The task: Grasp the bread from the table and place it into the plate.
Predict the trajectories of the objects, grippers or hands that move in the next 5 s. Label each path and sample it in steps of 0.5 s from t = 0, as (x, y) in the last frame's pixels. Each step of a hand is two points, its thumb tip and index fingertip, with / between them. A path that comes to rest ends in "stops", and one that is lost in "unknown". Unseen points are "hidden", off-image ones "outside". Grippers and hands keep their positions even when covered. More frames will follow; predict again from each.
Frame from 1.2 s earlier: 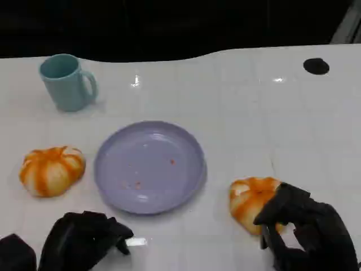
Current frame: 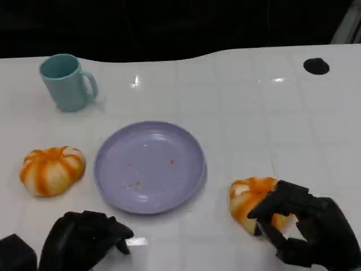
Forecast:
orange-striped bread bun: (261, 206) (261, 206) (261, 206) (261, 206) (260, 205) (256, 201) (251, 189) (237, 170) (205, 158) (171, 150) (150, 159)
right black robot hand: (258, 220)/(248, 216) (270, 229)/(245, 196) (280, 237)/(242, 181) (278, 237)/(240, 184) (268, 229)/(236, 182) (254, 219)/(232, 187) (249, 209)/(233, 180) (236, 196)/(223, 167) (207, 185)/(193, 157) (175, 177)/(159, 150) (155, 184)/(135, 154)

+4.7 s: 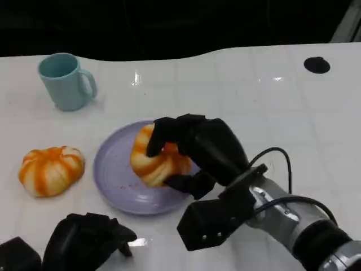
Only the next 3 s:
orange-striped bread bun: (161, 156) (143, 161) (129, 174) stops
right black robot hand: (164, 181)/(148, 155) (148, 185)/(127, 154) (141, 180)/(118, 131) (152, 187)/(128, 133) (167, 194)/(144, 140) (199, 200)/(182, 172) (225, 205)/(213, 198)

